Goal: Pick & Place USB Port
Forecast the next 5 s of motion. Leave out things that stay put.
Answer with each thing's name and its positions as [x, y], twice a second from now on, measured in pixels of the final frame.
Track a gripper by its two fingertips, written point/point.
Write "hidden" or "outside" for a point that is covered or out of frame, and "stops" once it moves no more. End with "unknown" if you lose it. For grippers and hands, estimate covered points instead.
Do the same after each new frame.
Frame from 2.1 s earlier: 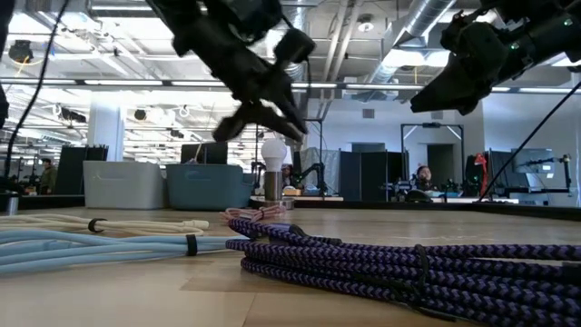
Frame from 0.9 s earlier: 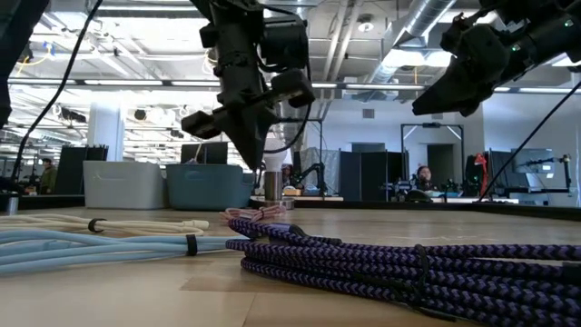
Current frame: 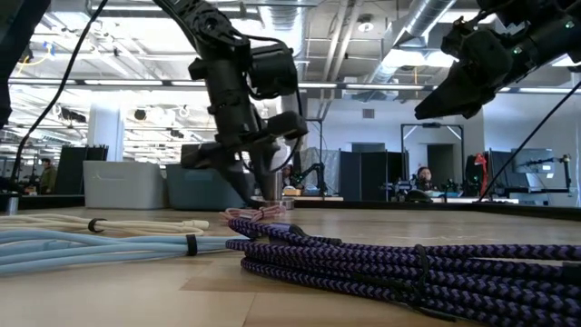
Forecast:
pink cable bundle: [254, 215] [254, 215] [254, 215] [255, 215] [260, 213] [252, 154] [222, 112] [185, 126] [148, 153] [133, 169] hidden
robot's left gripper: [247, 202]/[261, 197] [243, 213]/[257, 209] [255, 215]/[269, 209] [264, 214]/[267, 213] [279, 211]/[279, 211] [282, 139]/[282, 139] [236, 91]/[236, 91] [201, 102]/[201, 102] [164, 142]/[165, 143] [149, 159]/[149, 159] [146, 163]/[152, 163]

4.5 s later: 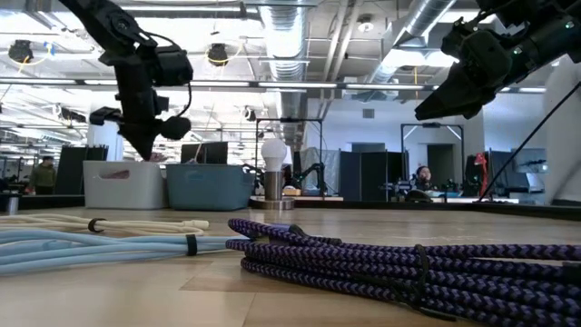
cream cable bundle: [98, 224] [98, 224] [98, 224] [98, 224] [98, 224] [98, 224] [98, 224] [98, 224] [98, 224] [99, 223] [116, 211]
robot's left gripper: [149, 159]/[149, 159] [146, 163]/[152, 163] [173, 165]/[178, 164] [204, 118]/[204, 116] [200, 67]/[199, 62] [175, 58]/[172, 51] [149, 116]/[141, 105] [99, 174]/[89, 164] [70, 220]/[59, 216] [69, 227]/[60, 224] [81, 222]/[81, 222]
robot's right gripper: [415, 112]/[415, 116] [415, 112]/[415, 116] [415, 112]/[415, 116] [407, 97]/[408, 103] [398, 72]/[398, 79] [395, 57]/[395, 66] [395, 57]/[395, 66] [395, 58]/[395, 66] [396, 63]/[396, 71] stops

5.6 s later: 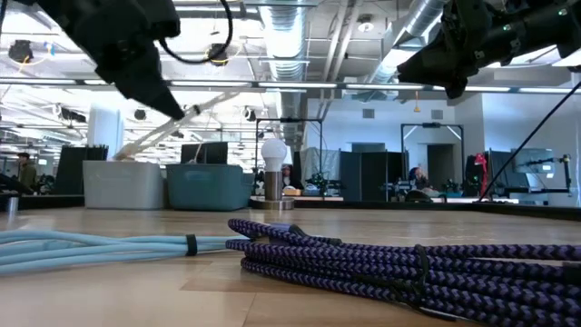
cream cable bundle: [174, 125] [170, 109] [166, 95] hidden hidden hidden hidden hidden hidden hidden hidden
robot's left gripper: [179, 116]/[179, 116] [183, 96]/[183, 97] [162, 102]/[162, 102] [142, 147]/[142, 148] [138, 161]/[139, 161] [137, 158]/[144, 160] [172, 146]/[177, 144] [205, 115]/[205, 113] [209, 59]/[208, 58] [179, 45]/[178, 44] [100, 39]/[100, 38]

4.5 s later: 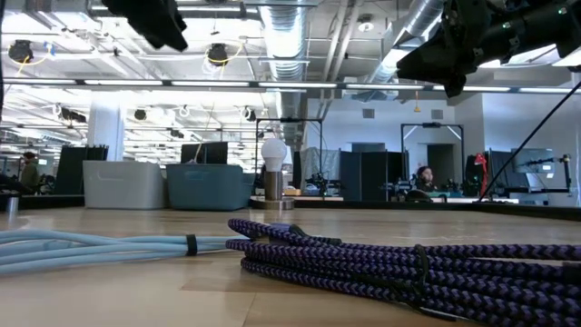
gray cable bundle: hidden hidden hidden hidden hidden hidden hidden [100, 123] [194, 77] [223, 94] [234, 130]
light blue cable bundle: [123, 249] [123, 249] [123, 249] [123, 249] [123, 249] [123, 249] [159, 245] [207, 239] stops
robot's left gripper: [179, 45]/[178, 44] [100, 39]/[100, 38] outside outside outside outside outside [126, 99]/[125, 99] [200, 69]/[200, 69] [227, 88]/[227, 88] [240, 132]/[240, 132]
robot's right gripper: [396, 64]/[397, 72] [396, 64]/[397, 73] [397, 67]/[397, 75] [400, 78]/[401, 86] [402, 83]/[402, 91] [402, 83]/[402, 91] [402, 83]/[402, 90] [403, 86]/[403, 93] [403, 86]/[403, 93] [403, 86]/[403, 93] [404, 91]/[405, 97]

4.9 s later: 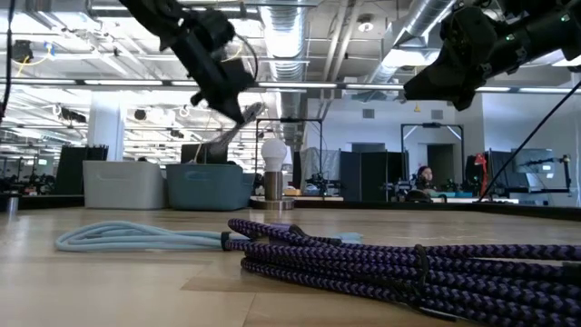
robot's left gripper: [242, 121]/[243, 121] [238, 157]/[239, 157] [216, 186]/[217, 186] [218, 184]/[223, 183] [237, 127]/[240, 126] [224, 16]/[223, 13] [180, 30]/[180, 30] outside [138, 25]/[137, 25] [139, 67]/[139, 66] [144, 58]/[143, 57]
robot's right gripper: [403, 88]/[404, 95] [406, 94]/[407, 101] [406, 95]/[407, 101] [406, 95]/[407, 101] [406, 94]/[407, 101] [401, 83]/[402, 90] [399, 72]/[399, 80] [418, 37]/[411, 49] [422, 61]/[415, 75] [433, 56]/[431, 80] [377, 90]/[381, 116]

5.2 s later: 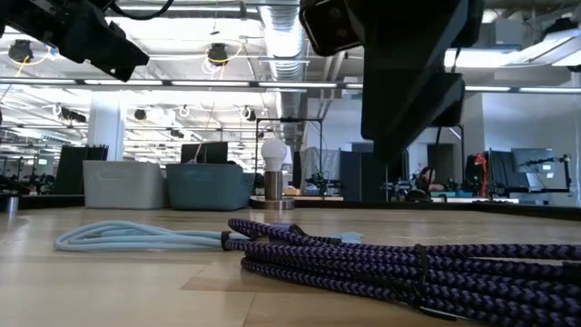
purple braided USB cable bundle: [410, 272] [410, 272] [410, 272] [375, 284] [352, 292] [352, 292] [352, 292] [352, 292] [352, 292] [345, 290] [334, 285]
robot's right gripper: [376, 129]/[382, 153] [407, 180]/[419, 211] [391, 223]/[405, 241] [428, 280]/[437, 291] outside [352, 155]/[352, 156] outside outside/[340, 62] [328, 144]/[367, 231] [325, 295]/[363, 325] [360, 316]/[361, 317]

